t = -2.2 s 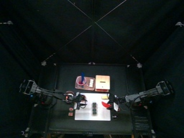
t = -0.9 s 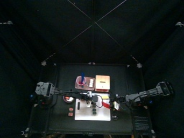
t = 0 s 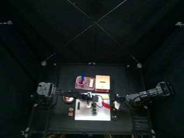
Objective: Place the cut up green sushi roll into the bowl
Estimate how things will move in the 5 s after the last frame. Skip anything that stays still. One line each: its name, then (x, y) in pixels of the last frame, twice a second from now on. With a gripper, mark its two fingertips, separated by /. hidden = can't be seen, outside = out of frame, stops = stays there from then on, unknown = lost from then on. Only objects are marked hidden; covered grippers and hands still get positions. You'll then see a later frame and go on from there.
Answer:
green sushi roll piece: (94, 104) (94, 104) (94, 104) (94, 103) (94, 103) (94, 102) (87, 100) (79, 98) (70, 96) stops
robot's left gripper: (96, 99)/(95, 106) (96, 100)/(95, 106) (96, 100)/(95, 106) (95, 100)/(94, 106) (95, 101)/(94, 105) (95, 100)/(95, 104) (92, 98)/(91, 103) (78, 94)/(78, 99) (71, 92)/(71, 96) (70, 90)/(70, 94) (70, 91)/(71, 97)

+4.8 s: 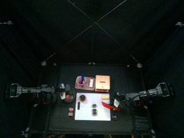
robot's left gripper: (70, 91)/(71, 96) (71, 90)/(71, 96) (82, 95)/(81, 102) (94, 100)/(93, 107) (95, 101)/(95, 108) (95, 102)/(95, 108) (94, 102)/(94, 109) (95, 103)/(94, 109) (97, 102)/(96, 108) (97, 102)/(96, 108) (97, 100)/(95, 107)

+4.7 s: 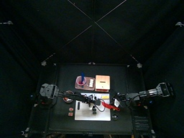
green sushi roll piece: (94, 106) (94, 105) (92, 103) (82, 100) (73, 97) (71, 95) stops
robot's left gripper: (98, 101)/(96, 108) (97, 100)/(95, 106) (97, 100)/(95, 105) (87, 98)/(86, 104) (74, 94)/(74, 99) (70, 92)/(71, 97) (71, 91)/(72, 97) (83, 97)/(83, 104) (92, 104)/(92, 111) (95, 107)/(95, 113) (95, 107)/(94, 114)

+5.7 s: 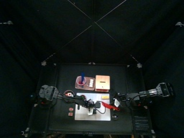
green sushi roll piece: (95, 110) (93, 109) (91, 108) (80, 106) (75, 102) (72, 96) stops
robot's left gripper: (95, 107)/(95, 113) (94, 108)/(94, 112) (94, 106)/(93, 111) (79, 105)/(79, 110) (72, 96)/(73, 100) (70, 93)/(72, 97) (74, 92)/(76, 97) (87, 104)/(86, 111) (92, 111)/(92, 118) (94, 112)/(93, 119) (95, 111)/(94, 118)

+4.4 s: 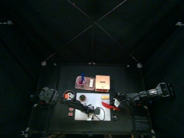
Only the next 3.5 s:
green sushi roll piece: (94, 114) (94, 114) (90, 113) (82, 110) (72, 102) (69, 96) stops
robot's left gripper: (95, 112)/(94, 119) (95, 111)/(94, 118) (95, 112)/(94, 118) (81, 109)/(80, 115) (70, 100)/(71, 105) (68, 95)/(70, 100) (68, 95)/(70, 100) (74, 95)/(75, 101)

